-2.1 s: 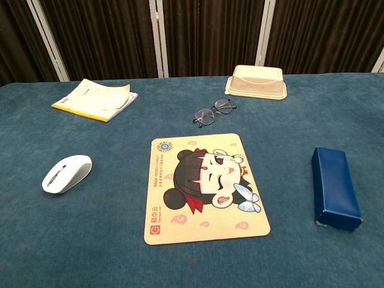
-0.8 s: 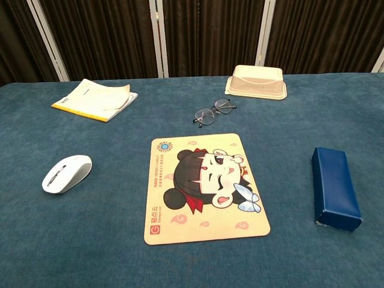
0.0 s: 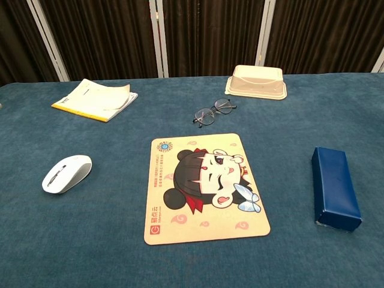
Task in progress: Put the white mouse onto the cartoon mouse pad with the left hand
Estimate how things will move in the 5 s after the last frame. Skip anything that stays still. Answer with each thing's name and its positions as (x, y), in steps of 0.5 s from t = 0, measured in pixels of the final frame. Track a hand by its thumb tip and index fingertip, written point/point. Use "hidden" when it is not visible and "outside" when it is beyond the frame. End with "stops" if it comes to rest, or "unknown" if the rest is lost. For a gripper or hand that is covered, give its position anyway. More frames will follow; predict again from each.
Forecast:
white mouse: (67, 174) (67, 174) (67, 174) (67, 174) (65, 173) (61, 171) (57, 169) stops
left robot hand: outside (0, 150)/(39, 138) (8, 167)/(69, 172) (31, 175)/(83, 180) (37, 176)/(76, 181) (35, 175)/(59, 180) (22, 169)/(48, 174) (18, 168)/(67, 148) (29, 162)/(65, 116) (35, 172)/(61, 132) (43, 182)/(64, 145)

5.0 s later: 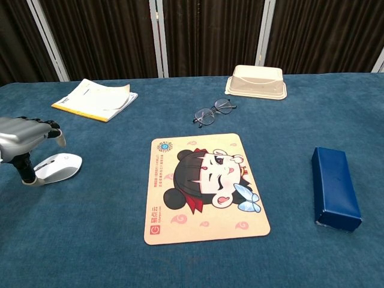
white mouse: (56, 169) (56, 169) (59, 167) (74, 151) (116, 137) (163, 145) (187, 171) (199, 186) (209, 187) (216, 184) (216, 184)
left robot hand: (43, 182)/(64, 145) (46, 185)/(62, 153) (52, 183)/(67, 152) (65, 167)/(84, 136) (104, 150)/(132, 126) (147, 150)/(182, 138) (169, 164)/(206, 165) (181, 174)/(218, 180) (190, 170)/(234, 176) (188, 158)/(241, 159) (145, 138)/(204, 119)

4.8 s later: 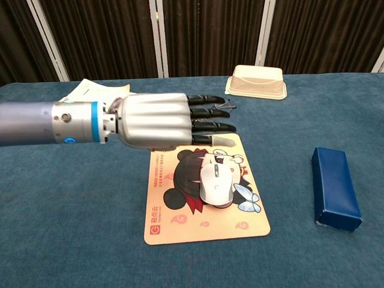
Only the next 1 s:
left robot hand: (176, 148)/(234, 143) (98, 122)/(158, 83) outside

